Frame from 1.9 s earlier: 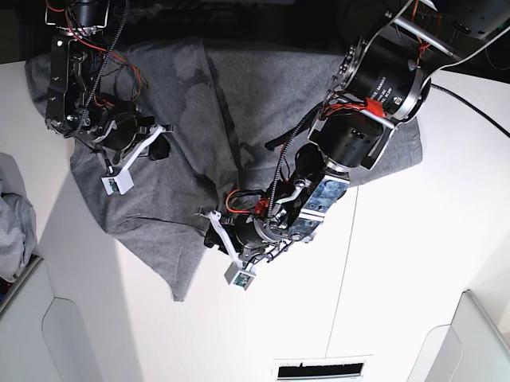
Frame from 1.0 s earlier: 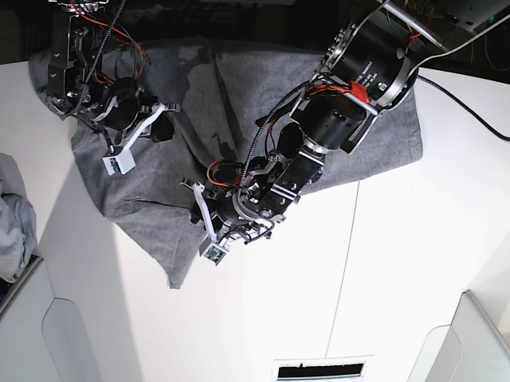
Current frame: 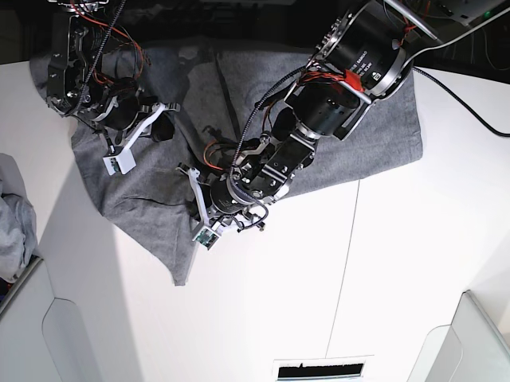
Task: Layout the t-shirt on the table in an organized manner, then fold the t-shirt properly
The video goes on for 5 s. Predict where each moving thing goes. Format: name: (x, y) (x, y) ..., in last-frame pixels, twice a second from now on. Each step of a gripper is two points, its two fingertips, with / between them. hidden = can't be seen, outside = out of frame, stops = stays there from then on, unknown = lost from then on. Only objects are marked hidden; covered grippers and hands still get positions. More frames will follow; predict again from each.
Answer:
grey t-shirt: (218, 131) (215, 127) (203, 118) (202, 119) (201, 120) (200, 121) (198, 121) (198, 120) (201, 118) (235, 115) (237, 115)
robot's left gripper: (187, 219)/(185, 218) (122, 224)/(121, 222) (102, 195)/(101, 194) (109, 210)/(96, 188) (114, 216)/(100, 196) (139, 271)/(120, 255) (208, 244)/(188, 237) (186, 226)/(167, 216) (231, 269)/(213, 257) (291, 266)/(274, 254) (235, 229)/(216, 215)
robot's right gripper: (170, 117)/(170, 117) (170, 118)/(170, 118) (167, 115)/(167, 115) (167, 116)/(166, 116) (167, 116)/(166, 116) (167, 116)/(166, 116) (167, 116)/(166, 116) (168, 114)/(168, 114) (190, 123)/(190, 123) (239, 125)/(239, 126) (257, 125)/(256, 125)

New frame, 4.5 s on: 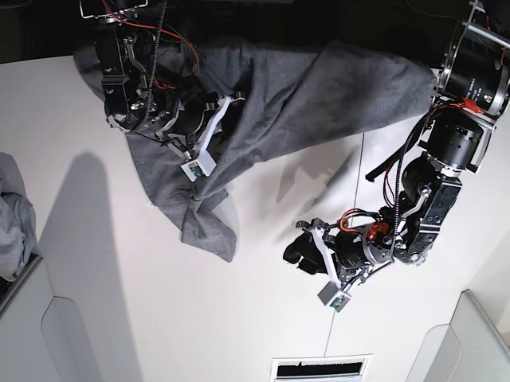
grey t-shirt: (235, 115) (237, 115) (239, 115) (240, 115) (241, 115) (240, 115) (239, 115) (238, 115) (241, 117) (248, 124) (252, 127)
robot's left gripper: (291, 266)/(274, 254) (235, 229)/(216, 215) (195, 219)/(177, 200) (214, 266)/(194, 252) (253, 250)/(231, 239) (245, 237)/(224, 228) (219, 231)/(198, 220) (189, 222)/(188, 221) (198, 271)/(197, 270) (260, 281)/(260, 280) (251, 280)/(236, 262)
robot's right gripper: (239, 125)/(239, 126) (257, 125)/(256, 125) (250, 124)/(250, 124) stops

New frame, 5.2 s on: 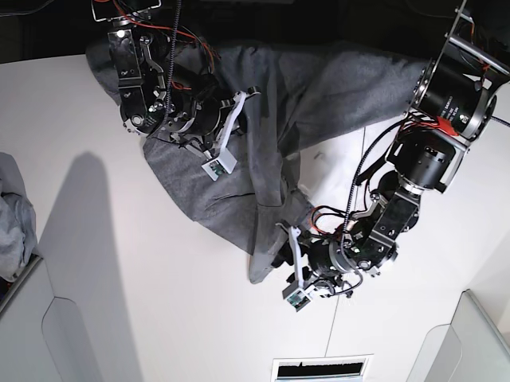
grey t-shirt: (252, 127) (252, 127) (252, 127) (253, 129) (257, 131) (258, 132) (256, 134) (255, 135) (257, 135) (257, 140) (244, 147)
robot's left gripper: (277, 281)/(261, 264) (295, 245)/(293, 243) (301, 246)/(283, 229) (311, 242)/(292, 226) (343, 244)/(324, 227) (352, 270)/(331, 255) (383, 171)/(370, 151) (386, 94)/(386, 93) (386, 111)/(385, 110) (371, 178)/(370, 177) (343, 221)/(343, 220)
robot's right gripper: (248, 123)/(248, 123) (247, 125)/(246, 125) (247, 125)/(246, 125) (247, 125)/(246, 125) (246, 124)/(246, 125) (241, 132)/(241, 132) (208, 148)/(208, 148) (208, 149)/(208, 149) (208, 149)/(207, 149) (165, 156)/(164, 157) (119, 165)/(119, 165)

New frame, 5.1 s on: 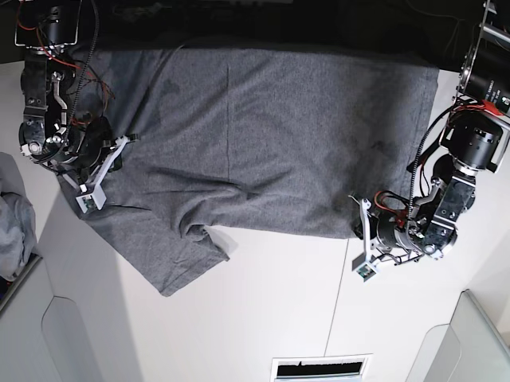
grey t-shirt: (241, 148) (240, 149) (243, 152) (249, 156) (256, 159) (258, 161) (257, 161) (257, 161) (253, 162) stops
robot's left gripper: (349, 229)/(348, 228) (346, 174)/(345, 173) (344, 149)/(343, 148) (349, 181)/(348, 181) (369, 220)/(368, 219) (353, 254)/(353, 253) (356, 220)/(355, 220) (359, 184)/(359, 184) (363, 230)/(363, 230) (369, 254)/(368, 254) (369, 207)/(368, 206)
robot's right gripper: (116, 172)/(116, 172) (107, 176)/(107, 176) (101, 126)/(100, 126) (93, 166)/(93, 166) (101, 208)/(101, 208) (95, 184)/(95, 184) (100, 142)/(100, 142) (102, 164)/(101, 163) (88, 206)/(88, 206) (102, 201)/(102, 201) (128, 153)/(128, 153)

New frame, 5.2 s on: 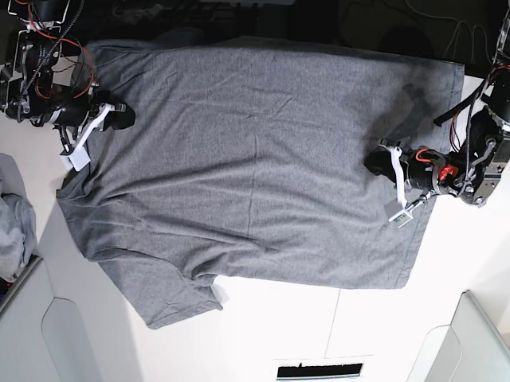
grey t-shirt: (250, 165) (234, 177) (227, 185) (225, 191) (223, 196) (223, 200) (223, 202) (224, 200) stops
robot's left gripper: (362, 168)/(361, 167) (316, 175)/(316, 174) (338, 224)/(337, 223) (375, 211)/(372, 208) (364, 154)/(362, 151) (346, 160)/(343, 157) (383, 148)/(381, 144) (401, 179)/(391, 166) (431, 149)/(415, 139) (424, 127)/(408, 122) (458, 145)/(442, 143)
robot's right gripper: (130, 126)/(130, 126) (117, 160)/(117, 160) (104, 197)/(104, 197) (98, 210)/(98, 210) (108, 140)/(108, 140) (100, 156)/(100, 156) (97, 149)/(97, 149) (68, 158)/(60, 156) (73, 81)/(58, 78) (111, 79)/(94, 78) (135, 83)/(119, 82)

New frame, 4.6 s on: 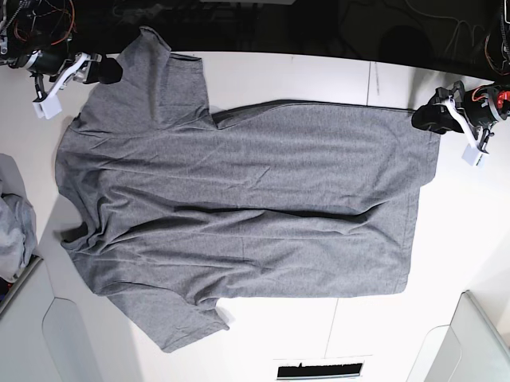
grey t-shirt: (225, 197) (225, 197) (226, 193) (227, 189) (228, 191) (228, 203) (228, 214) (228, 218) (228, 221) stops
robot's left gripper: (427, 130)/(411, 125) (456, 137)/(440, 136) (426, 128)/(409, 123) (419, 104)/(418, 104) (447, 125)/(447, 124) (458, 157)/(457, 157) (439, 178)/(438, 178) (428, 199)/(426, 198) (443, 198)/(428, 196) (463, 159)/(451, 162) (423, 150)/(407, 149)
robot's right gripper: (122, 81)/(105, 80) (135, 83)/(119, 82) (135, 83)/(119, 82) (130, 76)/(129, 76) (111, 64)/(111, 64) (78, 115)/(78, 115) (74, 176)/(74, 176) (95, 212)/(95, 212) (77, 210)/(62, 204) (43, 153)/(26, 139) (50, 145)/(34, 130)

